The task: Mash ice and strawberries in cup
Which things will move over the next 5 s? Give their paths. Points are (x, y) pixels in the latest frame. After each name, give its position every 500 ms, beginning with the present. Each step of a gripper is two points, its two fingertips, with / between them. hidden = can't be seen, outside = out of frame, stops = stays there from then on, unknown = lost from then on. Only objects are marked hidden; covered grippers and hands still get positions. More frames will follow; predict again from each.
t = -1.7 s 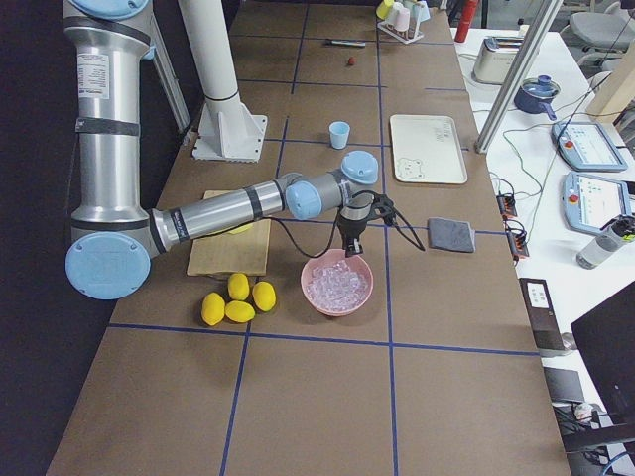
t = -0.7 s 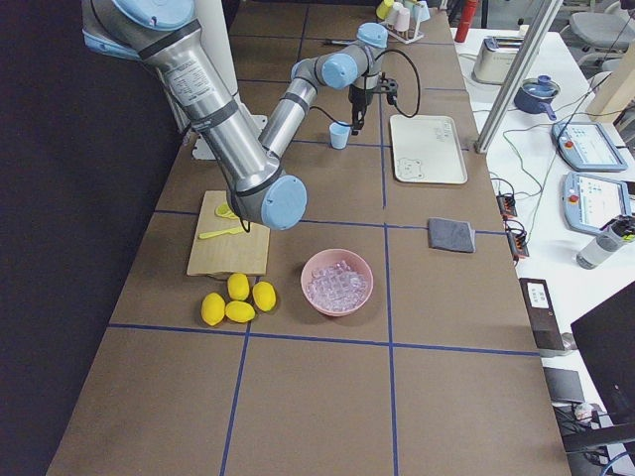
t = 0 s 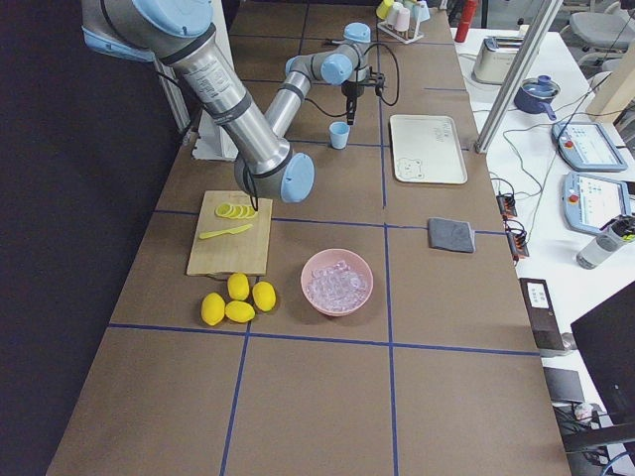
robot's left gripper: outside outside outside outside outside outside outside/(351, 4) (352, 14)/(351, 22) (350, 35)/(350, 44) (353, 49)/(353, 58) (356, 54)/(357, 64)
robot's right gripper: (348, 119)/(348, 122) (342, 119)/(341, 123) (341, 120)/(341, 124) (342, 115)/(341, 125) (342, 110)/(341, 125) (346, 105)/(344, 121) (360, 103)/(359, 121) (381, 124)/(383, 144) (393, 172)/(401, 196) (387, 214)/(396, 242) (384, 221)/(394, 250)

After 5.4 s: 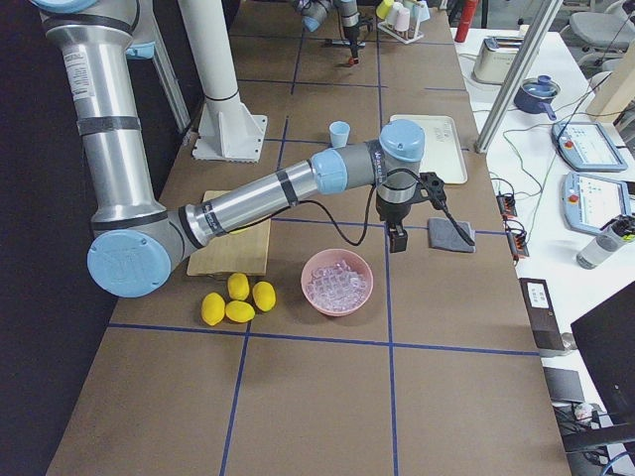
red strawberry: (350, 61) (352, 64) (351, 64) (352, 62) (354, 59) (358, 65) (356, 83) (348, 98) (340, 113) (338, 121) (338, 127)
robot's left gripper: (354, 58)/(355, 68) (353, 60)/(354, 70) (353, 62)/(353, 69) (353, 63)/(354, 66) (355, 59)/(355, 63) (362, 64)/(363, 68) (356, 86)/(358, 89) (344, 104)/(346, 107) (338, 120)/(340, 124) stops
robot's right gripper: (384, 221)/(394, 250) (385, 219)/(395, 248) (385, 217)/(395, 246) (385, 217)/(395, 246) (380, 228)/(390, 258) (365, 256)/(374, 288) (352, 298)/(361, 333) (348, 313)/(354, 349) (348, 307)/(353, 342) stops

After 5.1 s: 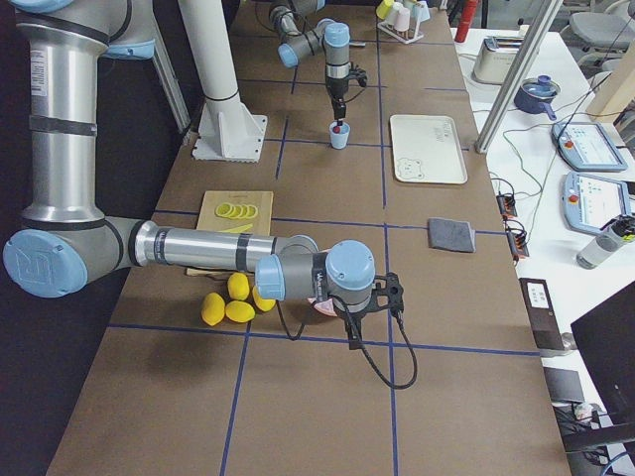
robot's left gripper: (338, 119)/(341, 127) (341, 110)/(346, 121) (349, 85)/(351, 96) (356, 51)/(354, 62) (359, 29)/(356, 39) (359, 34)/(356, 43) (356, 36)/(354, 45) stops

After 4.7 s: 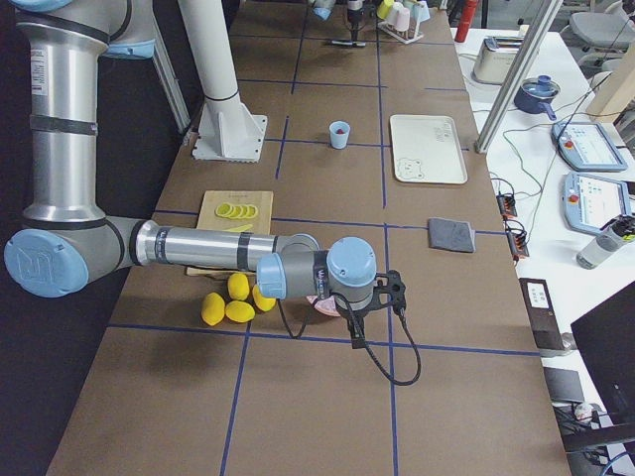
metal muddler with black tip: (345, 43) (345, 43) (345, 43) (345, 43) (346, 42) (346, 42) (346, 42) (357, 33) (371, 23) (385, 12) (377, 29)
robot's left gripper: (355, 40)/(354, 49) (355, 40)/(354, 49) (355, 40)/(354, 49) (355, 41)/(354, 50) (355, 42)/(354, 50) (354, 46)/(354, 49) (357, 44)/(356, 47) (374, 25)/(373, 28) (392, 0)/(391, 3) outside/(400, 2) (397, 12)/(395, 14)
robot's right gripper: (352, 303)/(357, 339) (352, 303)/(357, 339) (352, 303)/(357, 339) (352, 303)/(357, 339) (352, 303)/(358, 339) (353, 303)/(358, 338) (353, 301)/(359, 337) (354, 297)/(359, 333) (351, 290)/(357, 325) stops

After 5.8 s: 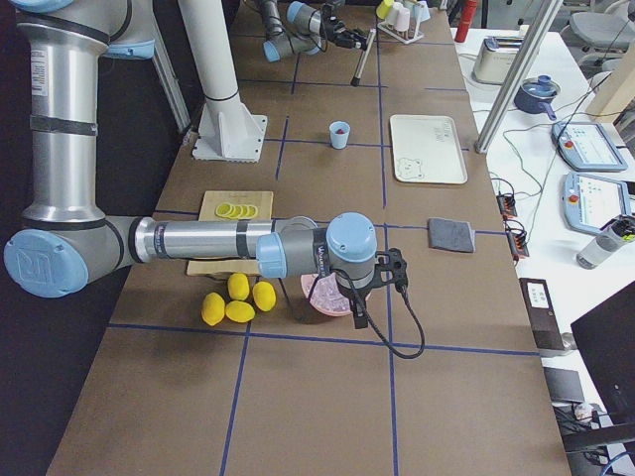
metal muddler with black tip: (363, 58) (357, 80) (353, 91) (350, 101) (348, 107) (348, 108) (348, 109) (350, 98) (354, 75) (362, 66) (369, 60)
robot's left gripper: (372, 49)/(368, 51) (366, 69)/(361, 71) (363, 83)/(358, 85) (360, 93)/(355, 95) (358, 97)/(353, 99) (358, 100)/(353, 102) (358, 101)/(353, 103) (359, 90)/(355, 91) (365, 61)/(360, 62) (373, 51)/(369, 51) (384, 54)/(381, 54)

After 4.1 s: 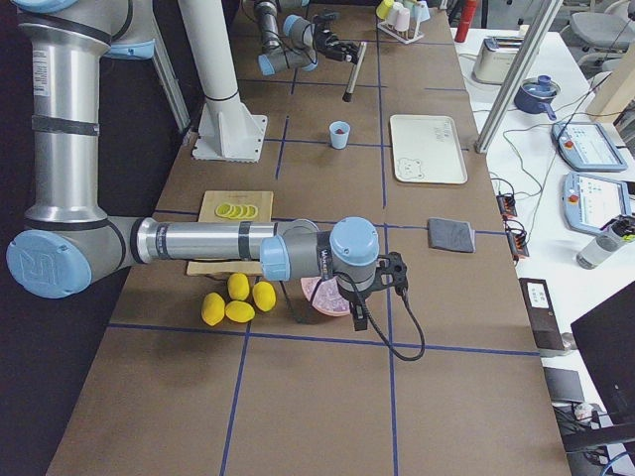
metal muddler with black tip: (355, 71) (364, 65) (368, 60) (359, 53) (353, 42) (348, 42) (343, 42) stops
robot's left gripper: (367, 54)/(362, 56) (375, 52)/(371, 53) (383, 55)/(381, 54) (371, 54)/(371, 54) (363, 42)/(364, 42) (359, 46)/(359, 47) (352, 45)/(352, 47) (350, 43)/(349, 45) (349, 43)/(348, 45) (348, 42)/(348, 46) (349, 37)/(348, 44)

